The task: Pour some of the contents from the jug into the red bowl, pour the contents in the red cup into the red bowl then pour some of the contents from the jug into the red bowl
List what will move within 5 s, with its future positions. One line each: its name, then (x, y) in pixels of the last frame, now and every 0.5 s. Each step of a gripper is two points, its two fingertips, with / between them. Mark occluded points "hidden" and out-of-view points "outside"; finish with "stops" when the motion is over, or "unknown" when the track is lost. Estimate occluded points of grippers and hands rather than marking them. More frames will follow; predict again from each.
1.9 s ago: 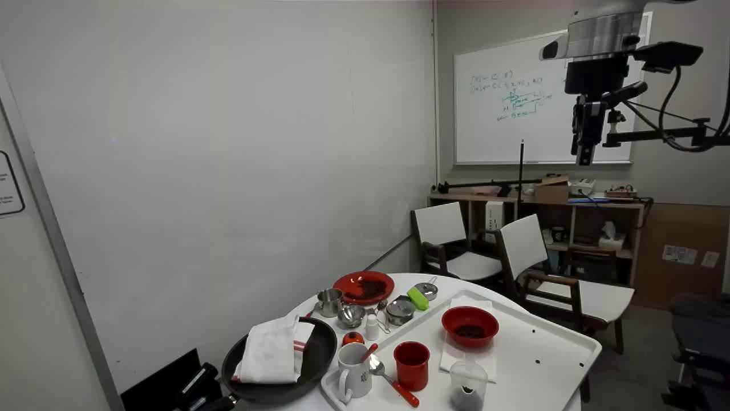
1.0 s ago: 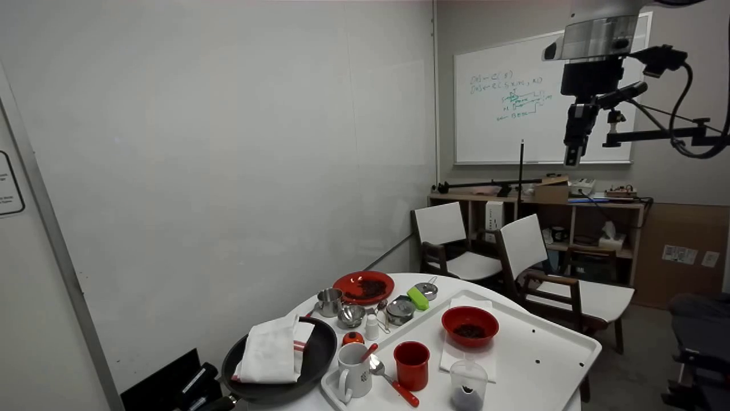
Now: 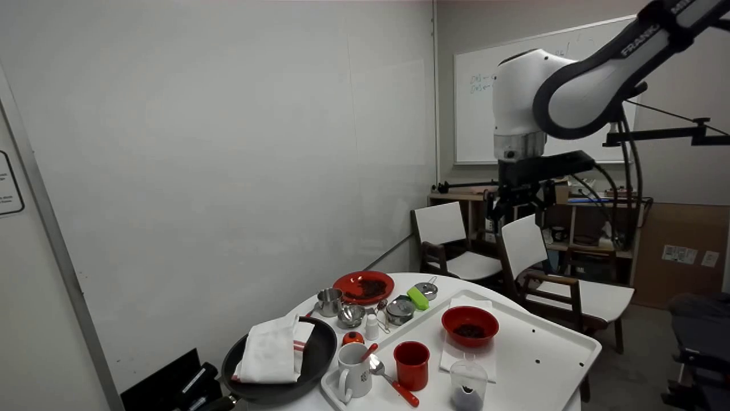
clear plastic jug: (468, 385) (468, 385) (468, 385) (468, 385) (468, 385) (468, 385) (468, 385) (466, 389) (467, 383) (470, 362) (473, 340)
gripper: (536, 225)/(499, 233) (524, 260)/(487, 269) (505, 288)/(471, 297) (505, 290)/(470, 299) (487, 328)/(448, 328) (481, 344)/(445, 342) (488, 353)/(452, 355) (487, 362)/(454, 363) (472, 371)/(460, 371) (470, 369)/(459, 369) (470, 338)/(459, 339)

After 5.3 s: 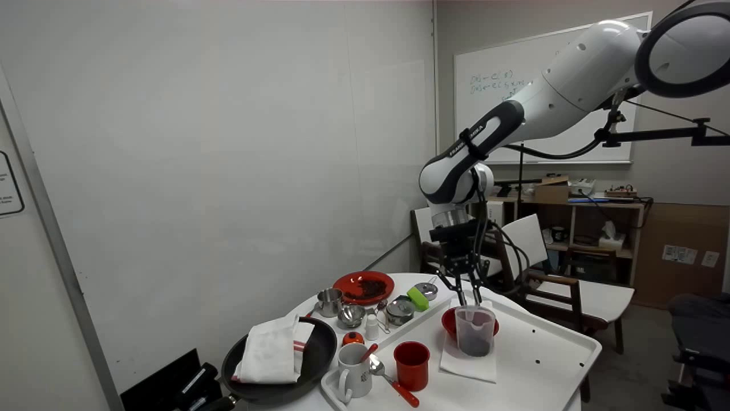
clear plastic jug: (474, 329) (473, 302) (467, 295) (469, 288) (472, 280) (472, 275) (472, 271) (473, 268) stops
gripper: (479, 307)/(468, 309) (480, 279)/(469, 280) (475, 275)/(465, 275) (481, 270)/(472, 270) (481, 261)/(473, 260) (474, 256)/(465, 255) (476, 253)/(467, 252) (477, 250)/(469, 249) (476, 256)/(468, 256) (469, 249)/(461, 248) (472, 245)/(464, 244)

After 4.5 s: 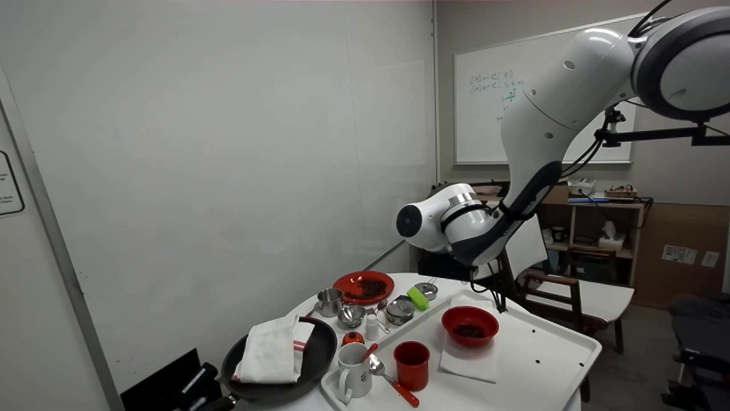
clear plastic jug: (476, 265) (476, 267) (477, 268) (476, 269) (476, 269) (476, 274) (479, 287) (479, 300) (476, 306) (467, 318) (471, 349)
gripper: (469, 249)/(460, 248) (472, 245)/(464, 244) (473, 241)/(465, 241) (471, 235)/(464, 235) (469, 234)/(462, 233) (470, 239)/(462, 239) (477, 262)/(469, 262) (480, 286)/(473, 288) (473, 282)/(465, 285) (463, 290)/(454, 295) (466, 322)/(457, 327)

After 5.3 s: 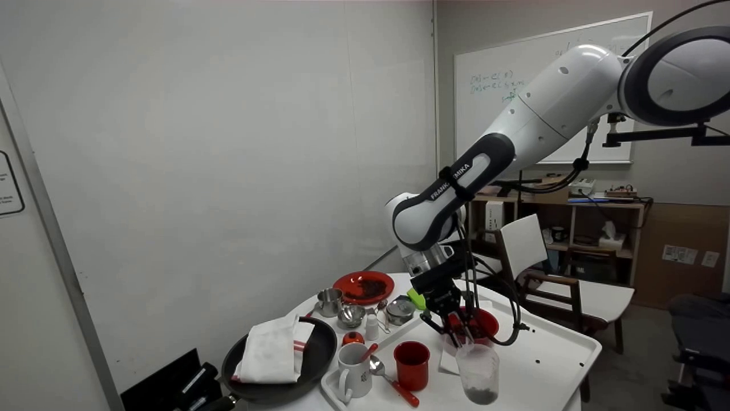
clear plastic jug: (478, 372) (481, 393) (478, 401) stops
gripper: (472, 342)/(462, 347) (477, 365)/(468, 370) (473, 371)/(463, 375) (473, 373)/(459, 378) (476, 360)/(444, 371) (463, 324)/(429, 330) (444, 302)/(412, 301) (448, 320)/(416, 322) (444, 324)/(413, 324) (439, 325)/(408, 324) (443, 332)/(412, 331)

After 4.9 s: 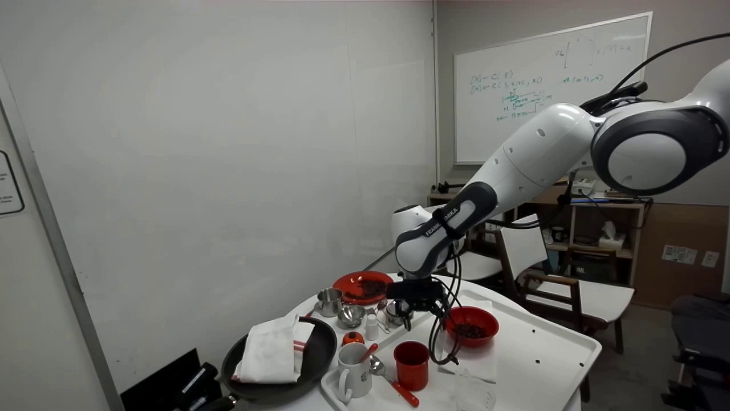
red cup: (412, 365) (412, 365) (412, 365) (411, 368) (413, 368) (415, 370) (413, 356) (411, 339) (419, 312) (429, 289) (446, 286)
gripper: (442, 331)/(411, 330) (440, 338)/(411, 337) (426, 343)/(416, 343) (422, 345)/(412, 344) (430, 351)/(407, 351) (421, 352)/(415, 352) (423, 348)/(418, 348) (418, 326)/(413, 326) (422, 290)/(417, 289) (440, 277)/(435, 276) (458, 274)/(454, 273)

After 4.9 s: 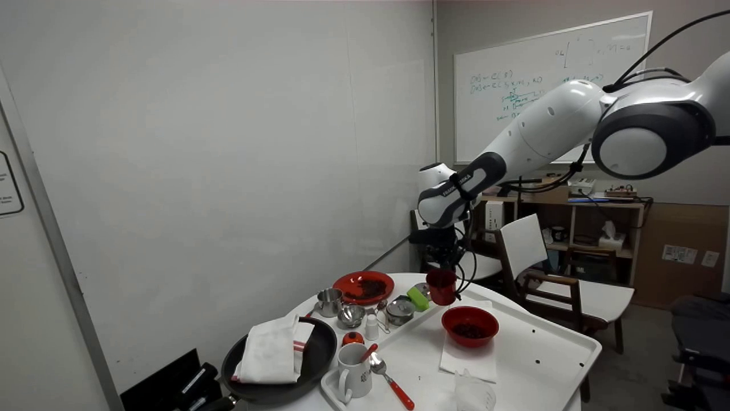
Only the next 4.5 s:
red cup: (441, 287) (459, 284) (467, 282) (474, 279) (480, 277) (478, 273) hidden hidden hidden hidden
gripper: (453, 274)/(449, 274) (471, 270)/(467, 270) (476, 271)/(472, 270) (482, 265)/(478, 264) (488, 259)/(485, 258) (482, 255)/(479, 254) (476, 252)/(472, 251) (476, 252)/(472, 250) (474, 248)/(470, 247) (475, 243)/(472, 242)

